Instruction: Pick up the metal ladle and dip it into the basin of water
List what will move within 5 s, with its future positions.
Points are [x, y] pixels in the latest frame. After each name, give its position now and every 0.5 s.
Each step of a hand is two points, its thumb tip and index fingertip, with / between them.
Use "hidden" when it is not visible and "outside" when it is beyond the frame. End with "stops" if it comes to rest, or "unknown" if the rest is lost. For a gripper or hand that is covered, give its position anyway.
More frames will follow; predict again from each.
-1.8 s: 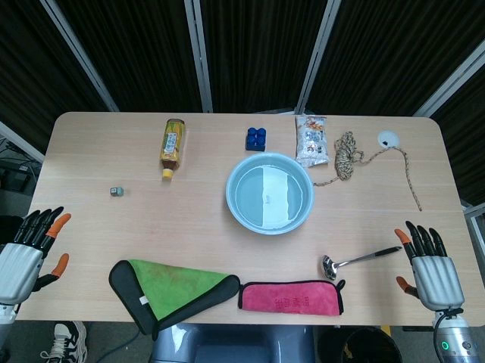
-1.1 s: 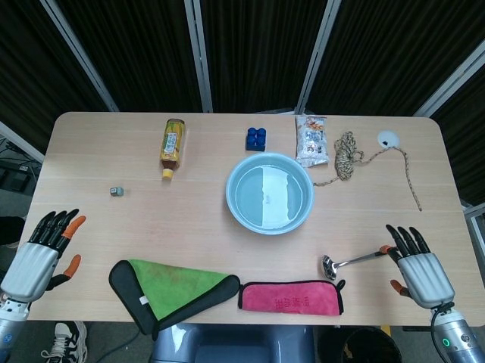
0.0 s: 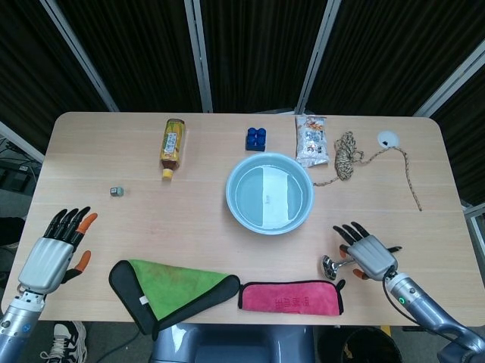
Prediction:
metal ladle with black handle: [356, 260] [356, 260] [356, 260] [356, 260] [356, 260] [356, 260] [360, 260] [366, 260] [381, 257] [395, 256] [399, 257]
left robot hand: [89, 252]/[96, 214] [91, 251]/[99, 215] [93, 252]/[102, 215] [96, 253]/[105, 216] [97, 253]/[106, 216] [96, 252]/[105, 216] [96, 253]/[105, 216] [96, 254]/[106, 217] [97, 255]/[107, 218] stops
right robot hand: [354, 271]/[343, 256] [361, 263]/[352, 249] [367, 259]/[358, 246] [368, 261]/[360, 249] [368, 262]/[361, 252] [366, 261]/[361, 255] [367, 260]/[363, 256] [371, 258]/[368, 256] [388, 254]/[385, 252] [406, 253]/[402, 250] [416, 253]/[413, 248]

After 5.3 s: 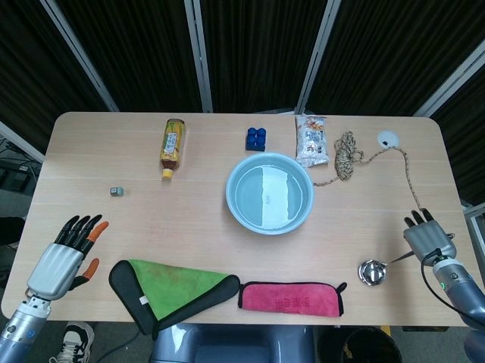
metal ladle with black handle: [399, 259] [399, 261] [394, 265] [403, 252] [401, 238] [385, 228] [356, 228] [325, 216] [304, 208] [293, 205] [286, 207]
right robot hand: [421, 253]/[417, 249] [422, 257]/[417, 252] [416, 263]/[414, 259] [425, 255]/[424, 250] [427, 241]/[426, 236] [413, 230]/[413, 224] [384, 227]/[383, 221] [352, 215]/[350, 209] [329, 206]/[328, 200] [317, 203]/[315, 198] [309, 205]/[307, 199]

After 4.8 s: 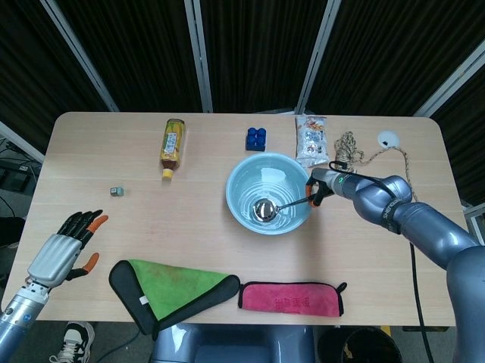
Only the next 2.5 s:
metal ladle with black handle: [288, 205] [283, 209] [279, 212] stops
right robot hand: [311, 203]/[308, 197] [307, 208]/[304, 203] [304, 212]/[301, 206] stops

